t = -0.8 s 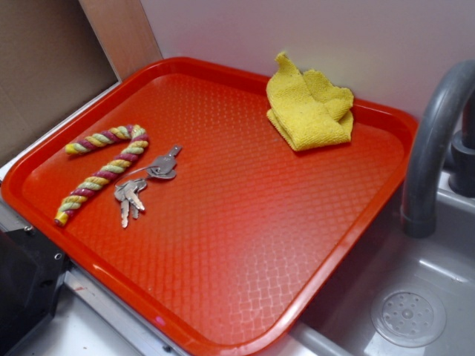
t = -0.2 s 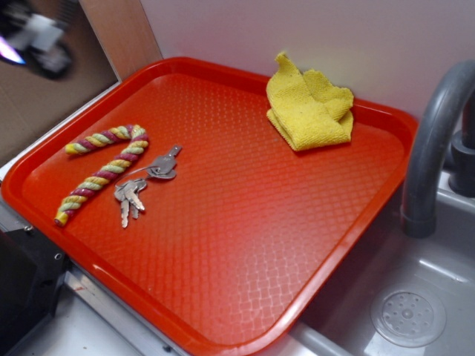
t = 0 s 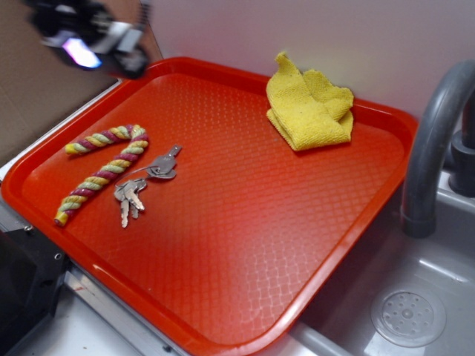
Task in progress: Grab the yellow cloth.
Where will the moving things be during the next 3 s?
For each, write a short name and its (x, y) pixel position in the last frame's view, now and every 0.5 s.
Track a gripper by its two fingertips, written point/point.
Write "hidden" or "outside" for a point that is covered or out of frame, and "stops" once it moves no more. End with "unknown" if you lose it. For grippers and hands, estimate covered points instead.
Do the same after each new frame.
yellow cloth: (309, 108) (309, 108) (309, 108) (309, 108) (304, 110) (299, 112) (295, 113)
robot's right gripper: (90, 72)/(126, 79) (169, 76)/(213, 81) (167, 73)/(211, 77) (205, 86)/(250, 95) (283, 107)/(332, 122) (286, 118)/(334, 132) (243, 119)/(267, 122)

